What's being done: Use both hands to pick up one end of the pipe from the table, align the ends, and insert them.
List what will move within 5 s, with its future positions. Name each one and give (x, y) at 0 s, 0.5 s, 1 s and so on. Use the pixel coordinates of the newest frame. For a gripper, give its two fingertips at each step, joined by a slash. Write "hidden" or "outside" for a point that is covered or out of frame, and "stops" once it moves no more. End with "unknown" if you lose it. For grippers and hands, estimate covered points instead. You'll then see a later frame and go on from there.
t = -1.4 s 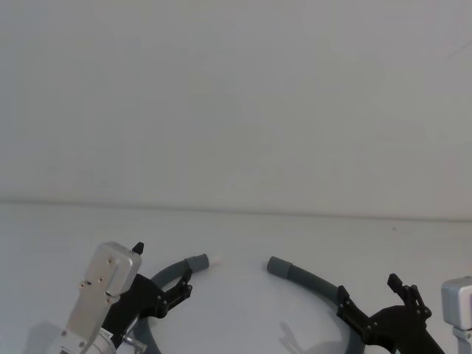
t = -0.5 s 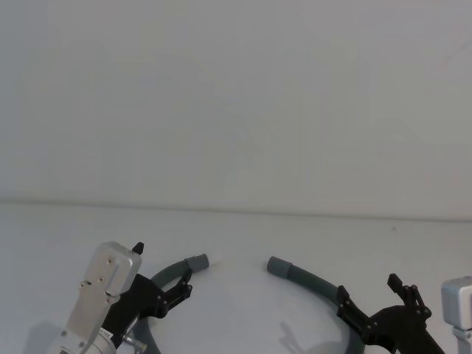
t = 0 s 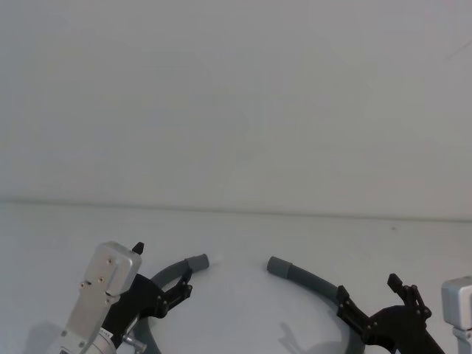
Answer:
robot's left gripper: (144, 245)/(190, 271) (144, 245)/(190, 271) (144, 245)/(190, 271) (144, 245)/(190, 271) (145, 241)/(189, 267) (142, 234)/(181, 261) (147, 226)/(181, 254) (155, 224)/(184, 256) (161, 227)/(185, 261) (164, 228)/(187, 261) (171, 229)/(195, 259)

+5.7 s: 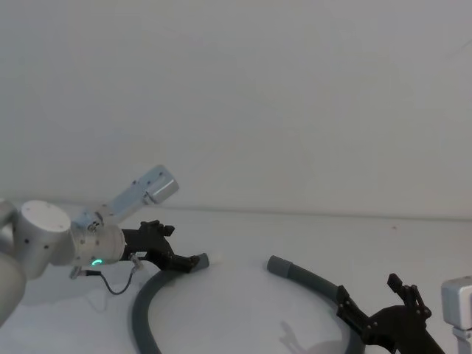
robot's left gripper: (175, 231)/(198, 261) (177, 226)/(195, 259) (179, 227)/(195, 260) (179, 228)/(194, 260) (180, 231)/(195, 264) (177, 255)/(194, 286) (169, 249)/(186, 281) (162, 247)/(181, 280) (162, 252)/(183, 284) (157, 259)/(180, 289) (152, 262)/(177, 290)

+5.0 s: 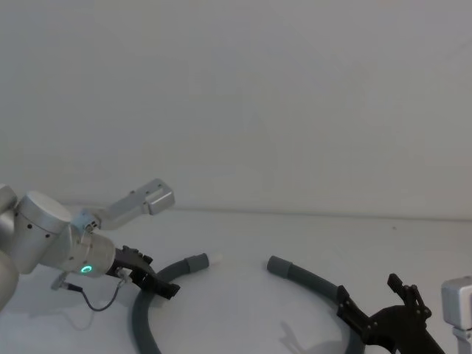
robot's left gripper: (152, 262)/(177, 290) (153, 266)/(179, 293) (157, 271)/(177, 291) (162, 277)/(170, 285) stops
robot's right gripper: (338, 289)/(388, 276) (338, 289)/(388, 276) (338, 289)/(388, 276) (338, 289)/(388, 276) (338, 289)/(388, 276) (338, 289)/(388, 276) (338, 289)/(387, 275) (317, 272)/(366, 255) (301, 260)/(347, 235) (300, 258)/(339, 226) (314, 279)/(350, 247)

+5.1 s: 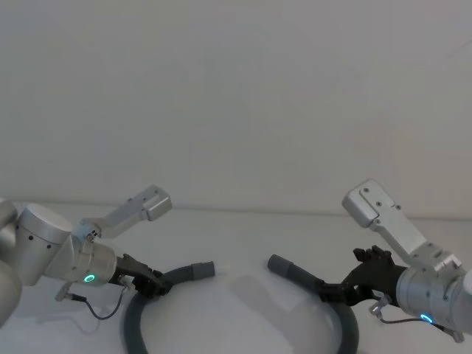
robot's right gripper: (317, 284)/(354, 254) (327, 304)/(367, 282) (326, 310)/(368, 291) (323, 304)/(365, 285) (323, 308)/(365, 293) (322, 310)/(365, 296) (321, 311)/(364, 297) (323, 316)/(367, 304) (324, 316)/(368, 306) (325, 310)/(364, 302) (335, 306)/(354, 303)

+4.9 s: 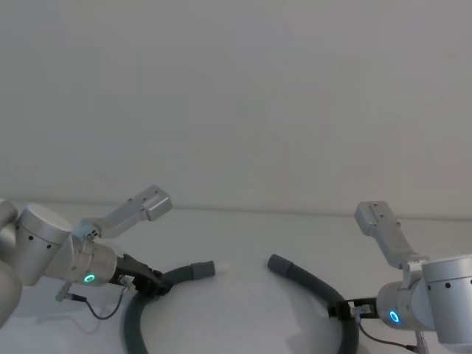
grey corrugated hose: (241, 308) (241, 308) (241, 308) (241, 308) (241, 308) (241, 308) (241, 308) (243, 309) (245, 309) (247, 308) (252, 305)
robot's left gripper: (162, 278)/(170, 285) (162, 278)/(170, 285) (162, 278)/(170, 285) (162, 278)/(170, 285) (162, 278)/(170, 285) (162, 278)/(170, 285) (162, 278)/(170, 285) (162, 278)/(170, 285) (162, 278)/(170, 285) (163, 275)/(171, 283) (171, 262)/(179, 271)
robot's right gripper: (332, 307)/(356, 302) (344, 304)/(348, 304) (340, 305)/(350, 303) (328, 307)/(360, 301) (322, 308)/(367, 300) (323, 310)/(367, 302) (325, 315)/(369, 307) (334, 315)/(363, 310) (343, 314)/(355, 312) (344, 314)/(356, 312) (346, 308)/(358, 306)

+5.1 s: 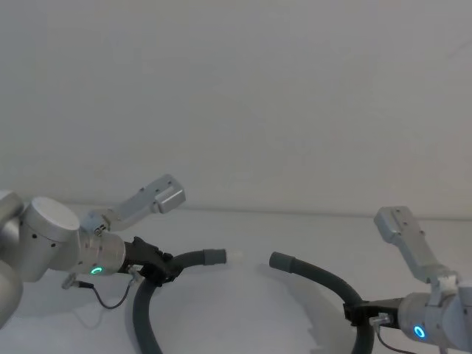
grey corrugated hose: (253, 305) (259, 302) (265, 299) (269, 296) (270, 293) (270, 291) (272, 291) stops
robot's left gripper: (172, 260)/(180, 270) (171, 256)/(178, 266) (171, 253)/(179, 264) (181, 242)/(189, 254) (181, 238)/(189, 251) (168, 236)/(176, 249) (169, 231)/(177, 244) (179, 235)/(187, 248) (178, 242)/(185, 256) (172, 238)/(179, 252) (170, 235)/(177, 248)
robot's right gripper: (347, 307)/(359, 304) (357, 306)/(368, 303) (365, 311)/(375, 308) (368, 310)/(378, 306) (369, 305)/(378, 301) (373, 304)/(383, 300) (376, 302)/(385, 298) (374, 301)/(383, 297) (376, 299)/(385, 296) (381, 300)/(389, 296) (381, 303)/(390, 298)

